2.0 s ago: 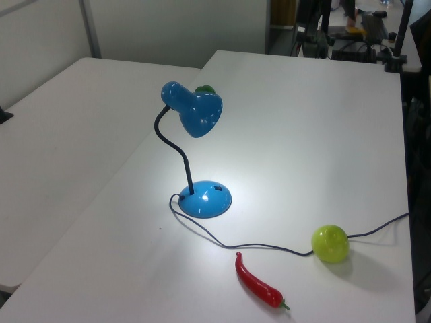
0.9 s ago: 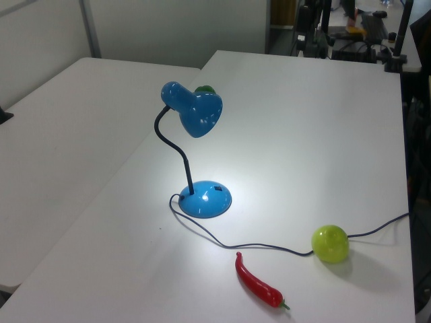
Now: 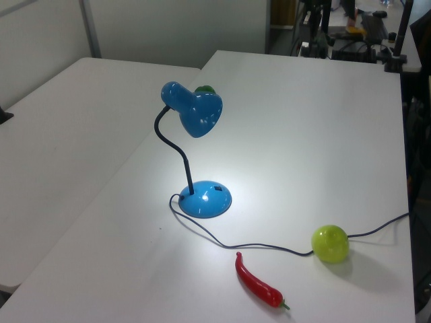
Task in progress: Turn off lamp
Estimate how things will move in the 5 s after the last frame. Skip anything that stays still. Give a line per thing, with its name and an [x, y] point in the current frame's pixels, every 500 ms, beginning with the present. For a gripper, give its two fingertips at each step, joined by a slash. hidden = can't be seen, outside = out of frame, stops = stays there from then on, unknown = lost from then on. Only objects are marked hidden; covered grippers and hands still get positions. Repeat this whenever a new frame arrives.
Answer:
gripper: [305, 56]/[305, 56] [306, 67]/[306, 67] [290, 83]/[290, 83] [282, 104]/[281, 104] [269, 131]/[269, 131] [253, 154]/[253, 154] [243, 171]/[242, 171] [234, 180]/[234, 180] [224, 179]/[224, 179] [219, 180]/[219, 180] [220, 182]/[219, 182]

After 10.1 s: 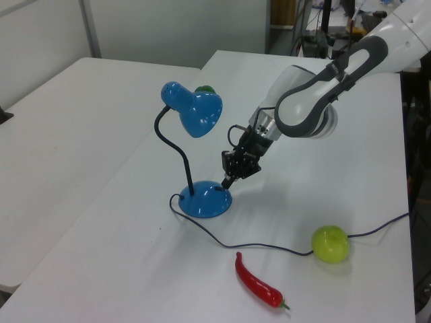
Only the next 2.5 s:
gripper: [224, 187]/[224, 187] [234, 170]/[233, 170] [262, 149]/[247, 148] [297, 106]/[280, 114] [320, 63]/[306, 73] [311, 52]/[304, 62]

